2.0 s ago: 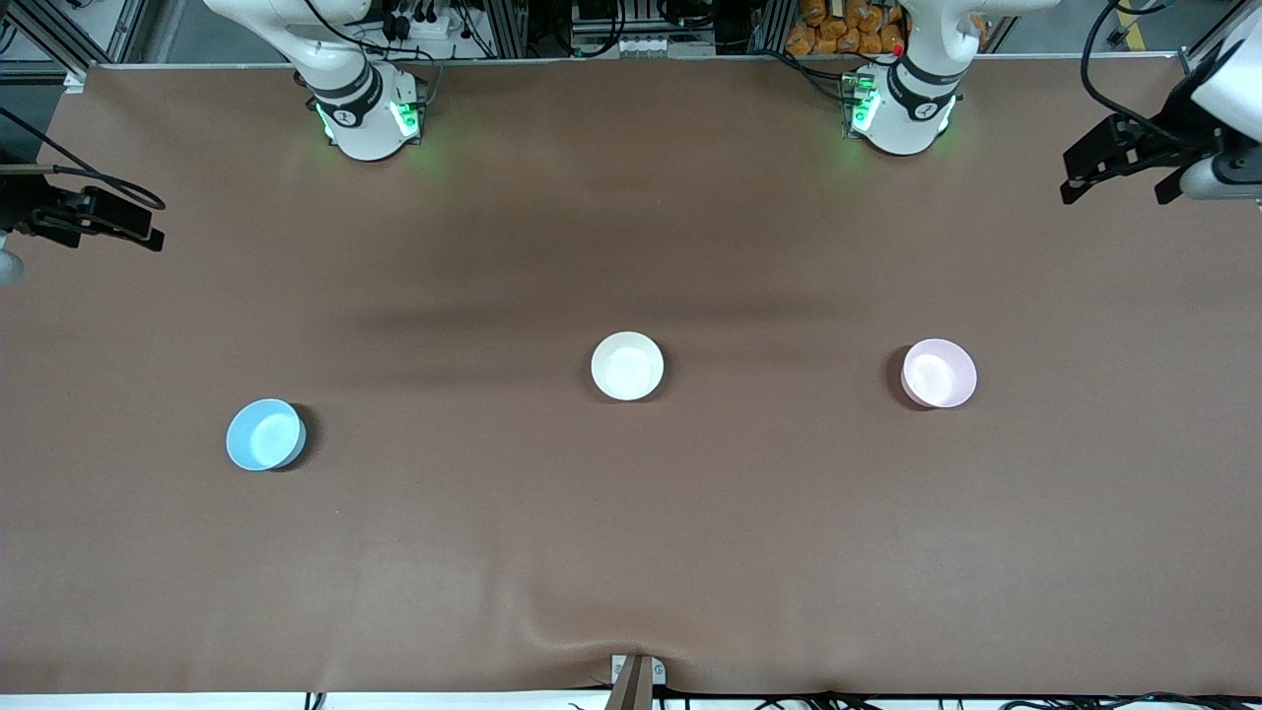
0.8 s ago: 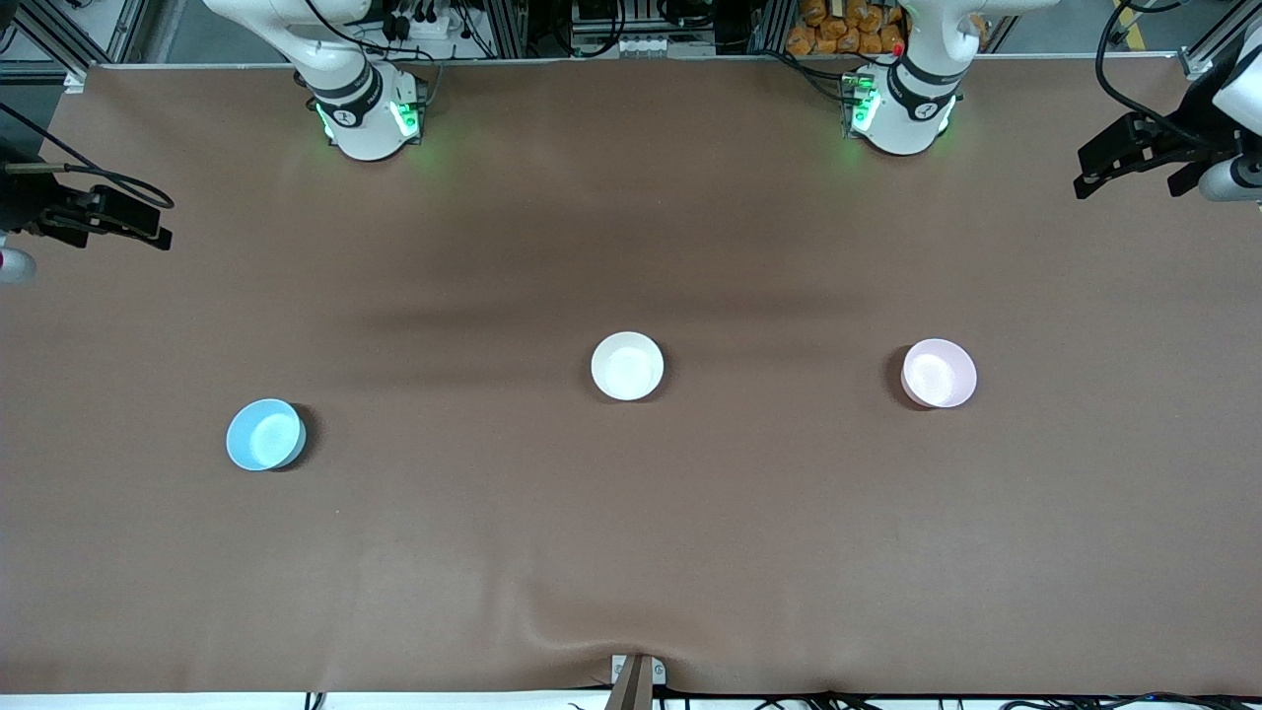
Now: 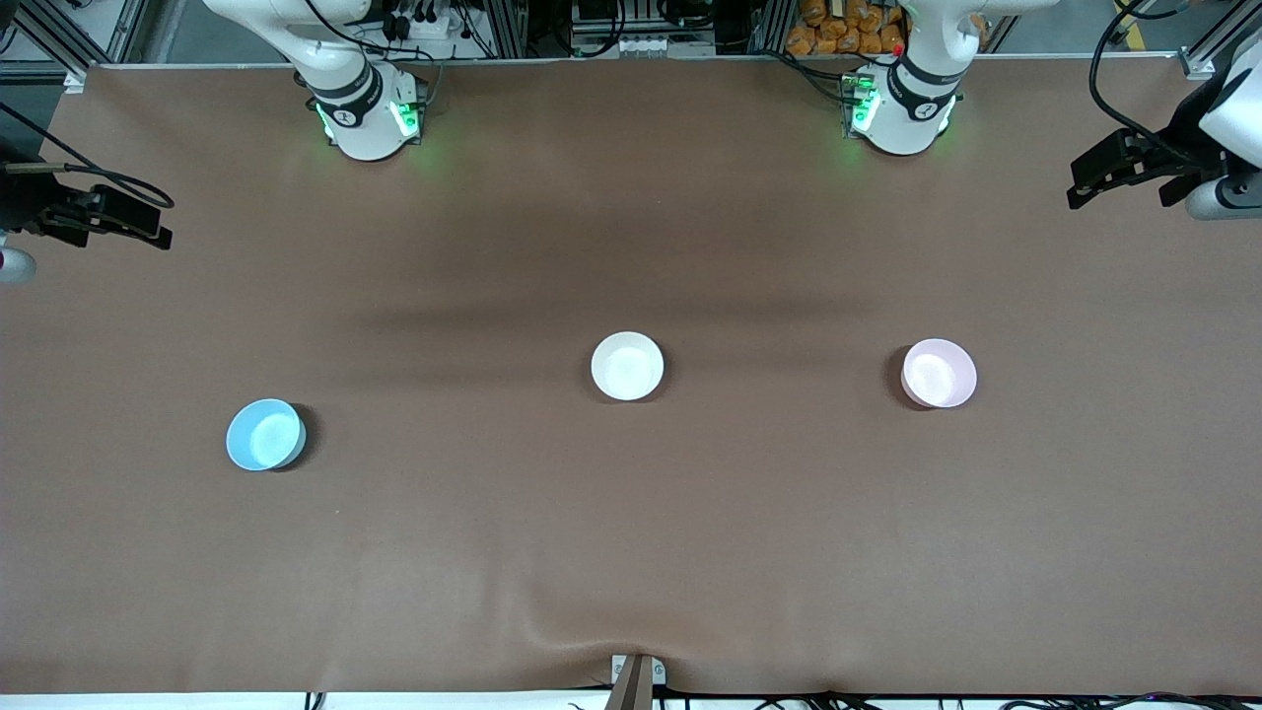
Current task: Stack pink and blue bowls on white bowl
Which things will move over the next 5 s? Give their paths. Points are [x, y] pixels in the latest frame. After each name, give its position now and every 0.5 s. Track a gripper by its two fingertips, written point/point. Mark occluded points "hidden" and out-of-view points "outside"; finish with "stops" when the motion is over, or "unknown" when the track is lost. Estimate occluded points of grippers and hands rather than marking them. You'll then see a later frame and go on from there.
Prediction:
robot's left gripper: [1073, 203]/[1157, 199] [1067, 211]/[1150, 207] [1065, 213]/[1147, 209] [1064, 229]/[1143, 224] [1033, 296]/[1103, 289] [999, 348]/[1059, 341] [991, 373]/[1048, 368] [969, 382]/[1019, 380] [960, 369]/[1000, 369] [967, 364]/[999, 364] [958, 367]/[983, 367]
robot's right gripper: [91, 240]/[167, 241] [101, 236]/[177, 237] [103, 230]/[179, 230] [124, 239]/[197, 240] [155, 305]/[221, 308] [154, 348]/[213, 349] [182, 378]/[237, 378] [192, 410]/[245, 408] [195, 430]/[246, 424] stops

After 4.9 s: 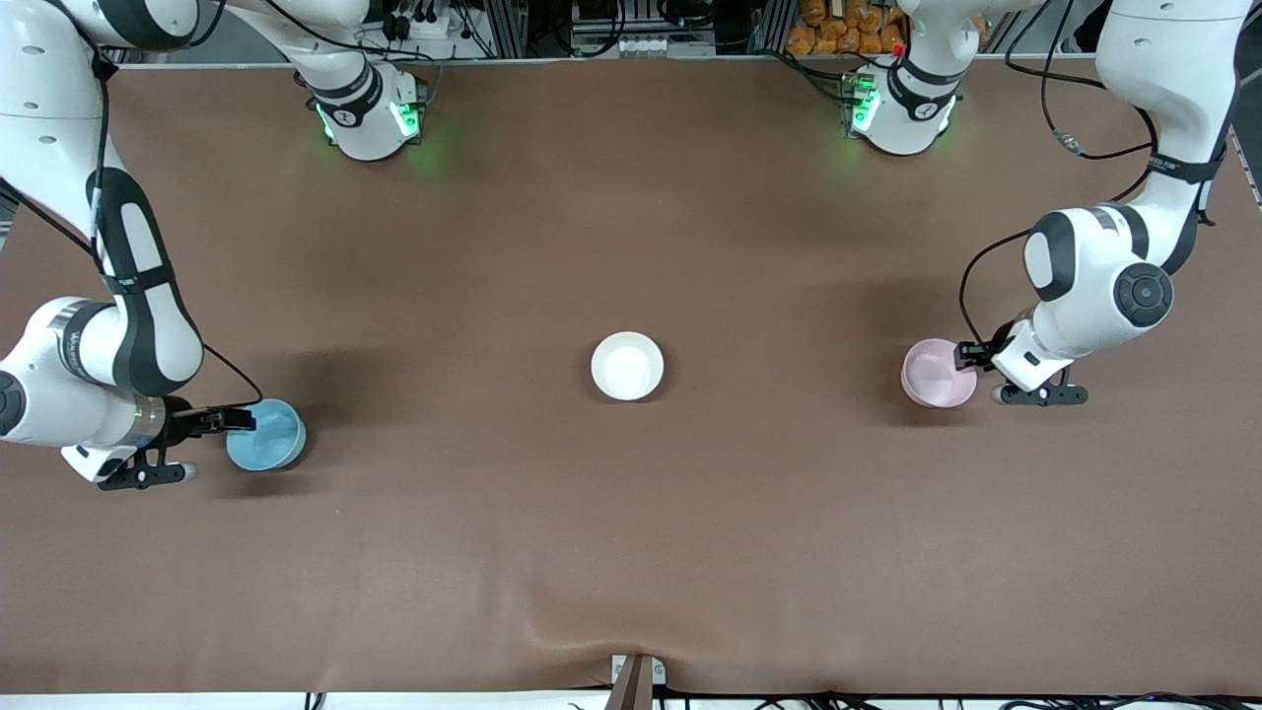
pink bowl: [939, 373] [939, 373] [934, 373] [919, 369] [864, 355] [779, 349] [702, 351] [659, 356] [626, 361] stops
blue bowl: [266, 434] [266, 434] [265, 434] [265, 430] [266, 422] [264, 421] [257, 417] [266, 416] [278, 416] [305, 411] [336, 381]
robot's left gripper: [959, 366]/[985, 366] [957, 368]/[977, 368] [966, 370]/[968, 370] [958, 374]/[959, 374] [903, 358]/[904, 358] [811, 346]/[813, 346] [735, 347]/[736, 346] [666, 354]/[667, 354] [658, 356]/[659, 356] stops
robot's right gripper: [200, 431]/[250, 424] [205, 432]/[254, 426] [221, 431]/[259, 426] [241, 429]/[244, 429] [241, 429]/[243, 428] [241, 429]/[243, 428] [237, 420]/[238, 420] [235, 421]/[236, 421] [254, 420]/[256, 420] [278, 413]/[280, 413] [309, 383]/[311, 383]

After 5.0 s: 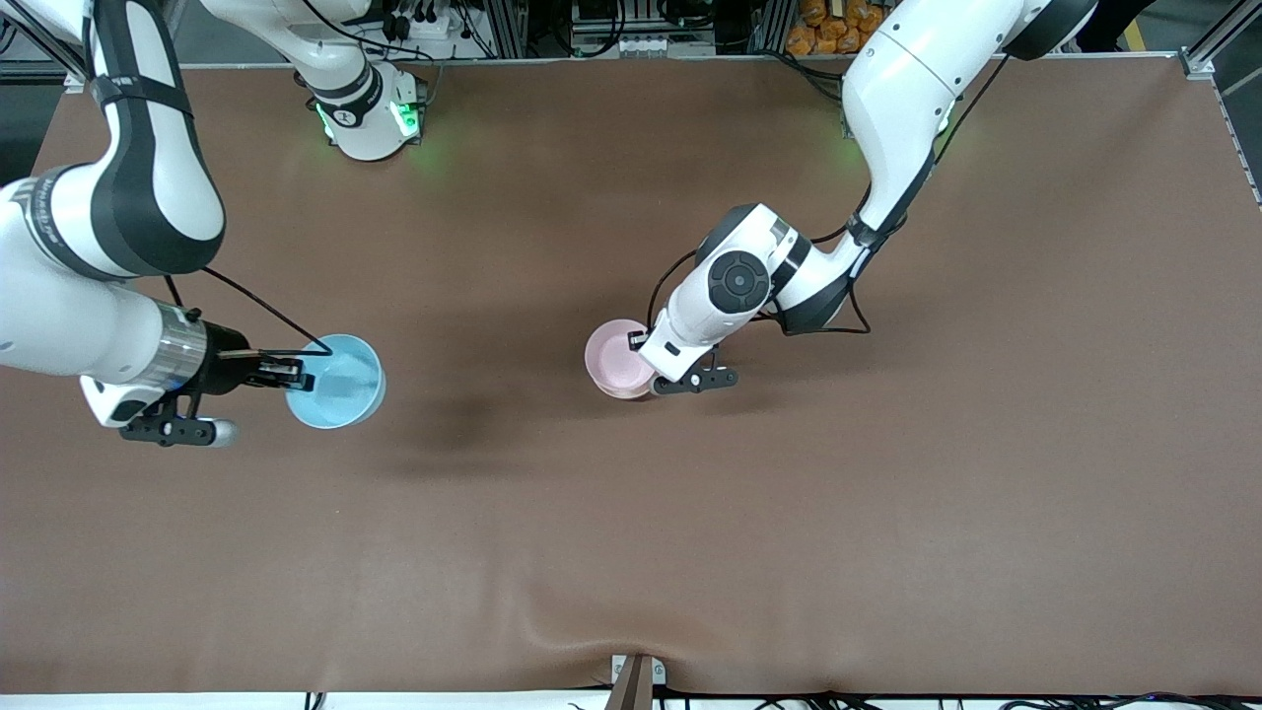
blue bowl: [335, 381] [417, 382] [493, 378] [559, 365] [621, 357] stops
robot's left gripper: [652, 350]/[655, 350] [657, 355]/[698, 350] [793, 337]/[858, 322] [951, 298]/[1024, 280] [1042, 287]/[1123, 274] [1063, 259]/[1142, 247] [1074, 227]/[1156, 218] [1067, 226]/[1149, 217] [1067, 220]/[1148, 211] stops
robot's right gripper: [308, 383]/[311, 383] [375, 387]/[377, 388] [476, 377]/[478, 377] [535, 362]/[536, 363] [593, 346]/[595, 346] [591, 348]/[593, 349] [595, 347]/[598, 348] [570, 350]/[604, 366] [481, 373]/[530, 391] [347, 374]/[402, 381] [231, 335]/[288, 338]

